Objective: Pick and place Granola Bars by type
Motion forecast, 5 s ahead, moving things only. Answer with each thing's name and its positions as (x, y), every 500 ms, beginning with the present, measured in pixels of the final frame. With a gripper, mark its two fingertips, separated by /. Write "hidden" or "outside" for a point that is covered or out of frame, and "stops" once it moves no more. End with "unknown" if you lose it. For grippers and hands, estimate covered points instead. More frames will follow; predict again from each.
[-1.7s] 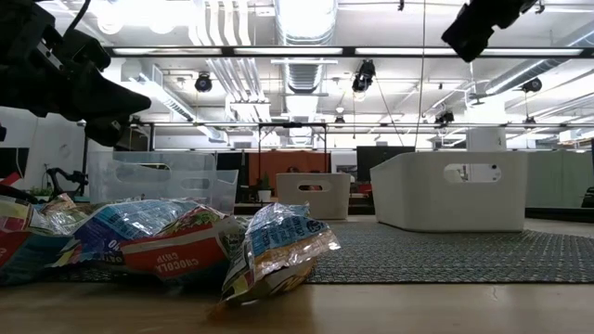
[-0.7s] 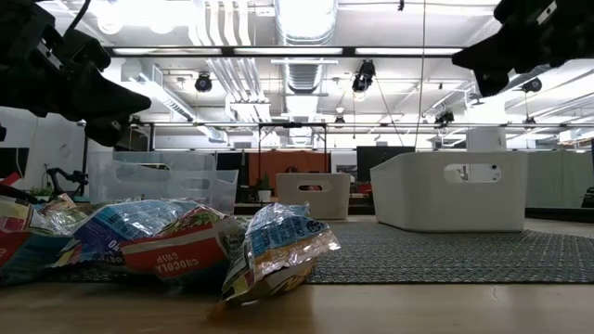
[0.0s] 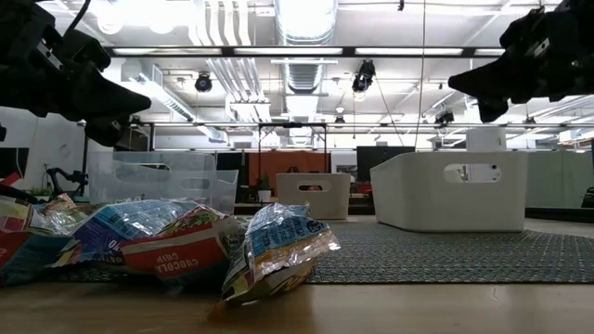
robot's left gripper: (146, 108)/(146, 108) (146, 108)/(146, 108) (146, 108)/(146, 108) (146, 108)/(146, 108) (146, 108)/(146, 108) (146, 108)/(146, 108) (146, 108)/(146, 108) (146, 108)/(146, 108) (146, 107)/(146, 107) (151, 94)/(151, 94) (151, 91)/(151, 91)
robot's right gripper: (447, 85)/(447, 85) (448, 98)/(448, 98) (451, 92)/(451, 92) (458, 93)/(458, 93) stops

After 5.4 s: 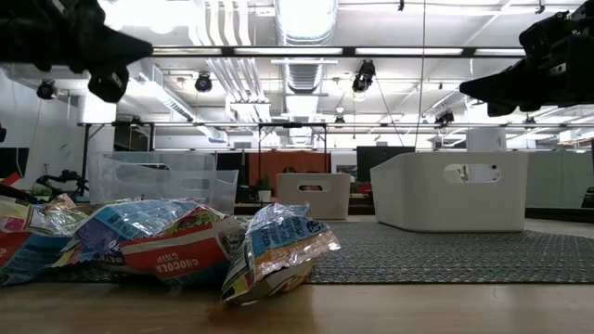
robot's left gripper: (154, 51)/(154, 51) outside outside outside outside outside outside outside outside outside outside

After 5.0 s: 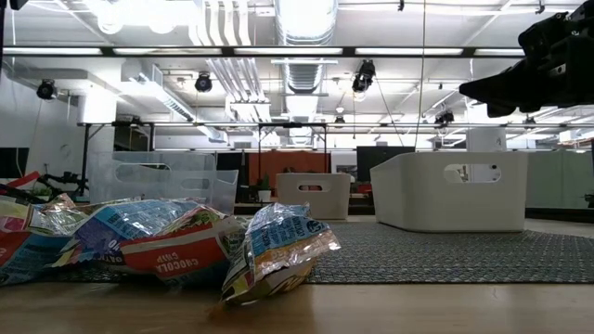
robot's left gripper: outside outside outside outside (15, 1)/(15, 1) (17, 2)/(17, 2) (17, 2)/(17, 2) (18, 5)/(18, 5) outside outside outside

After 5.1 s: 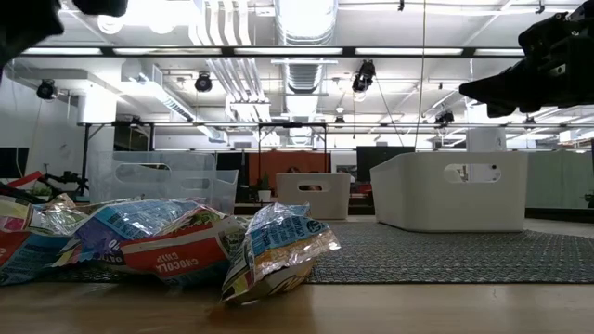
blue and green wrapped granola bar: hidden hidden hidden hidden hidden hidden hidden hidden (26, 135) (74, 41) (187, 10)
robot's left gripper: outside outside (7, 174)/outside outside (3, 245)/outside outside outside outside (1, 194)/outside (114, 53)/(97, 54) (214, 24)/(206, 24)

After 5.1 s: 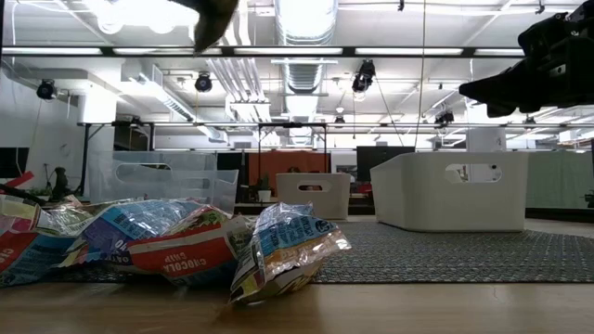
blue and green wrapped granola bar: (210, 4) (265, 3) (314, 6) (354, 8) (383, 7) (431, 21) (451, 43) (441, 93) (430, 113) stops
robot's left gripper: (233, 8)/(227, 8) outside outside outside outside (432, 18)/(433, 11) (448, 43)/(449, 37) (434, 99)/(436, 96) (421, 114)/(424, 112) stops

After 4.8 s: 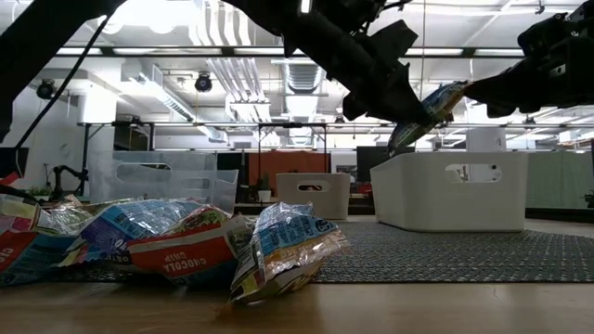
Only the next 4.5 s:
robot's left gripper: (419, 116)/(423, 114) (414, 122)/(421, 118) (413, 123)/(421, 118) (413, 123)/(413, 123) (368, 49)/(368, 49) outside outside outside outside outside

